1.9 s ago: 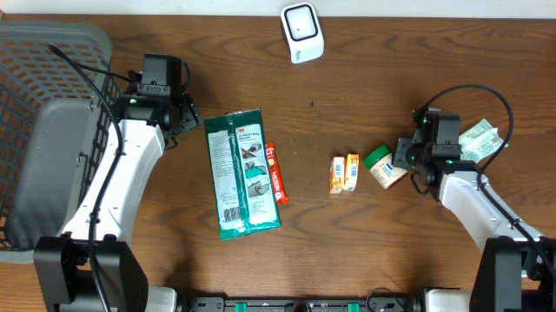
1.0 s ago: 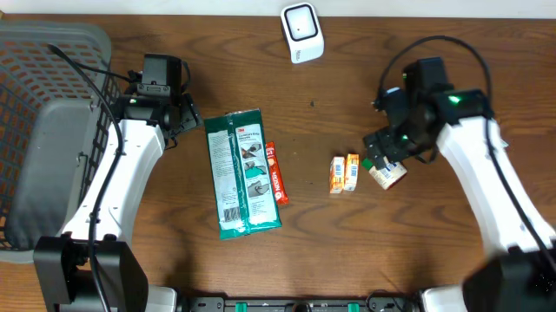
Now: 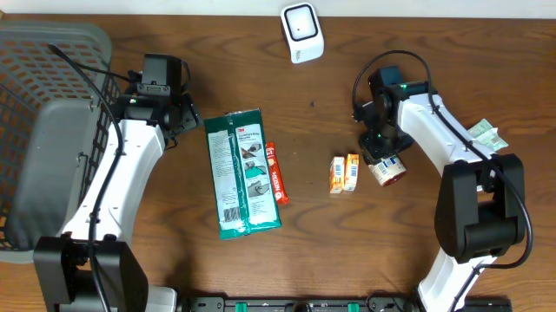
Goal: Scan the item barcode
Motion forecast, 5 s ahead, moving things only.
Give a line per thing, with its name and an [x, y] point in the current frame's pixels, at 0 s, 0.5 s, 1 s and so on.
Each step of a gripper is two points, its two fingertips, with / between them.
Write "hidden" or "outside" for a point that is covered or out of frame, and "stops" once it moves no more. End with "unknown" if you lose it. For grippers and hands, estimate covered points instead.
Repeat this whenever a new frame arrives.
jar with green lid: [384, 165] [368, 153] [370, 152] [370, 154] [374, 164] [376, 168] [376, 170] [374, 168] stops
robot's right gripper: [370, 160]/[387, 151] [365, 133]/[381, 126] [362, 124]/[389, 114] [348, 148]/[371, 138] [353, 147]/[374, 138] [358, 140]/[398, 131] [371, 152]/[408, 170] [365, 147]/[391, 165] [358, 141]/[389, 160] [357, 149]/[385, 156] [359, 151]/[386, 157]

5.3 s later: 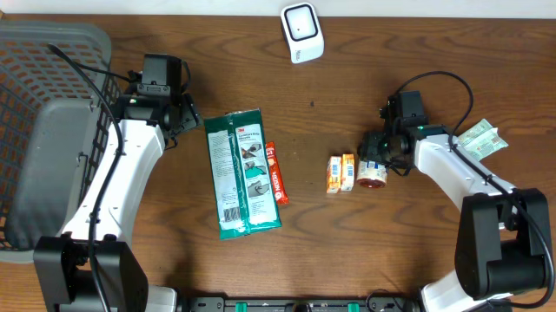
jar with green lid: [372, 167] [381, 152] hidden hidden hidden hidden hidden hidden [407, 146] stops
robot's right gripper: [362, 151]/[384, 156] [371, 133]/[394, 136] [371, 115]/[397, 116] [384, 106]/[409, 112] [381, 115]/[405, 119] [384, 120]/[414, 125] [382, 118]/[422, 125] [397, 123]/[438, 128] [441, 130]/[491, 143] [411, 148]/[454, 159] [408, 134]/[450, 143]

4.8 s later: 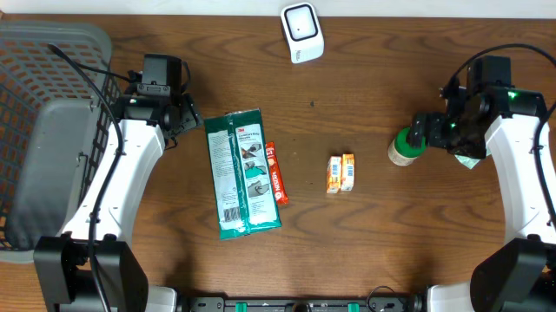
jar with green lid: [407, 146] [407, 146] [407, 146] [407, 146] [408, 146] [410, 146] [410, 146] [414, 141] [402, 130] [365, 88] [329, 27]
robot's right gripper: [409, 138]/[451, 147] [403, 136]/[441, 138] [395, 137]/[435, 128] [396, 140]/[431, 130] [398, 154]/[426, 146] [398, 152]/[428, 143] [397, 150]/[424, 142] [400, 148]/[422, 142] [396, 125]/[421, 123] [349, 82]/[376, 77] [310, 25]/[337, 22]

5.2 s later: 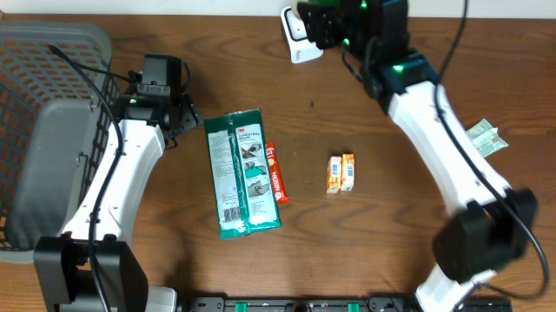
jar with green lid: [317, 3] [308, 9] [316, 19] hidden [430, 87] [447, 125] [470, 142] [474, 143] stops
pale green wipes packet: [477, 144] [477, 144] [477, 144] [477, 144] [477, 144] [477, 144] [496, 156] [500, 156] hidden hidden [501, 156]
robot's right gripper: outside outside [304, 7]/[326, 4] outside/[347, 2] [420, 83]/[444, 89] [439, 119]/[460, 128] [465, 137]/[486, 149] [460, 129]/[497, 149] [408, 102]/[441, 119] [346, 146]/[358, 147] [341, 156]/[354, 156]

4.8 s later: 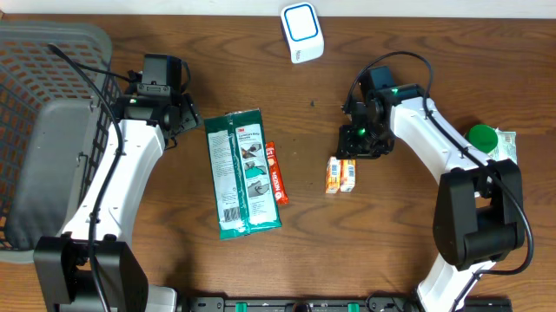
orange tissue pack: [347, 173] [359, 174] [364, 174] [367, 174] [367, 174] [371, 174] [375, 173] [378, 172] [378, 172] hidden hidden
orange tissue pack: [333, 175] [338, 176] [342, 177] [344, 178] [345, 178] [336, 179] [326, 180] [319, 181] stops
robot's right gripper: [339, 157]/[351, 157] [343, 156]/[357, 156] [371, 157]/[389, 157] [343, 167]/[345, 167] [348, 177]/[348, 177] [364, 172]/[364, 172] [339, 178]/[340, 178] [345, 164]/[378, 157] [368, 165]/[383, 164] [368, 171]/[378, 170] [368, 173]/[378, 172]

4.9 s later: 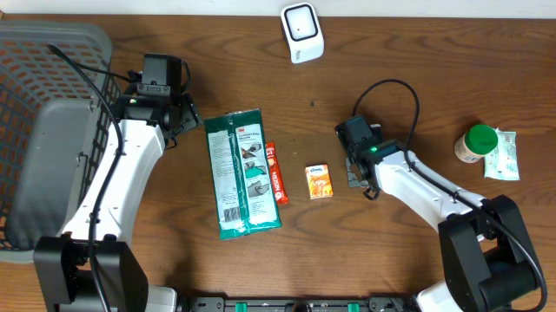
orange tissue pack: hidden hidden hidden hidden hidden hidden hidden hidden hidden [321, 76] [302, 12]
robot's right gripper: [368, 172]/[378, 171] [369, 174]/[378, 173] [363, 173]/[378, 170] [364, 171]/[376, 168] [365, 176]/[377, 173] [369, 176]/[378, 174] [374, 175]/[374, 175] [372, 176]/[372, 176] [340, 129]/[340, 129] [316, 59]/[316, 59] [308, 10]/[308, 10]

